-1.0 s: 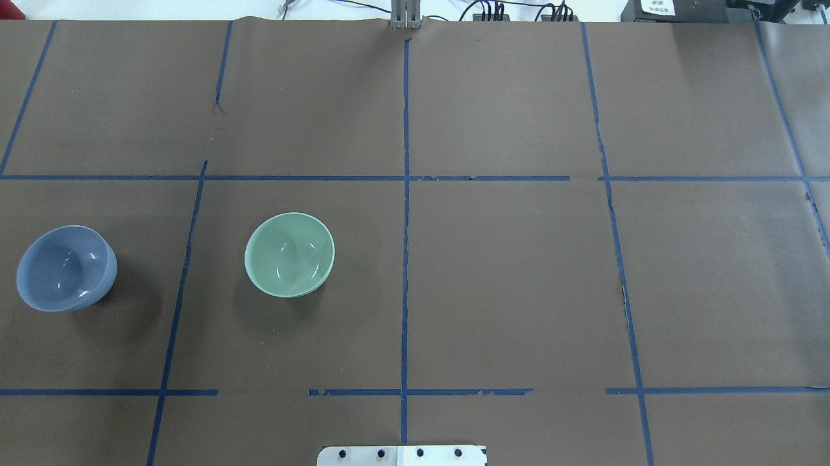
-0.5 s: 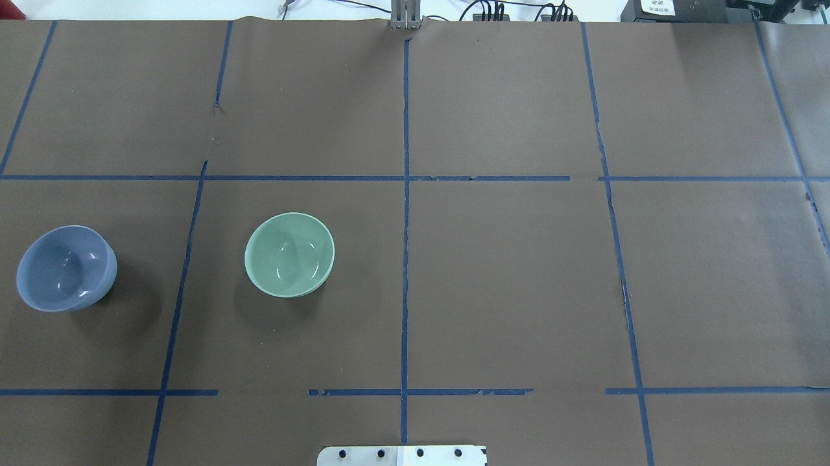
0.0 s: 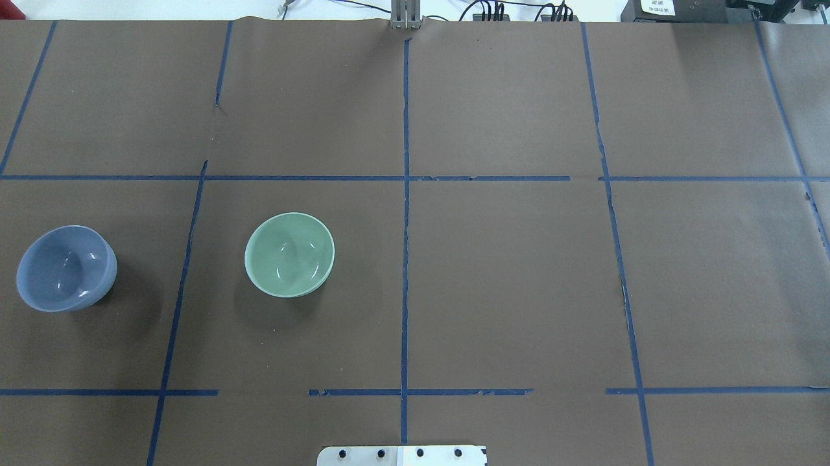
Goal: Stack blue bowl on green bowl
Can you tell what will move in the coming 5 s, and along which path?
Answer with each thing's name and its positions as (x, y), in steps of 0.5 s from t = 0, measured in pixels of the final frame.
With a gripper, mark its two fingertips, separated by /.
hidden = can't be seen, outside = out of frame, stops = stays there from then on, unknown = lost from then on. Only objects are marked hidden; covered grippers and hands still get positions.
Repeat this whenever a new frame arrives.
blue bowl: (66, 268) (66, 268) (66, 268) (68, 264) (77, 249) (105, 233) (216, 227) (267, 244) (281, 251) (289, 255) (289, 254)
robot's left gripper: outside outside outside/(33, 243) (14, 242)/(28, 244) (28, 235)/(30, 235) (64, 211)/(66, 211) (169, 234)/(171, 234) (222, 254)/(225, 253) (238, 261)/(240, 261) (239, 263)/(242, 262) (202, 251)/(241, 246)

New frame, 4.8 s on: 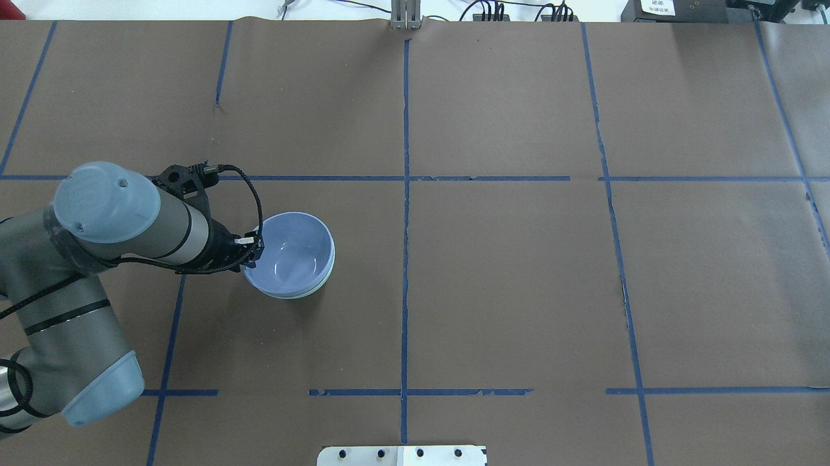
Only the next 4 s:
robot's left gripper: (228, 262)/(250, 257) (128, 219)/(182, 221) outside outside outside stops

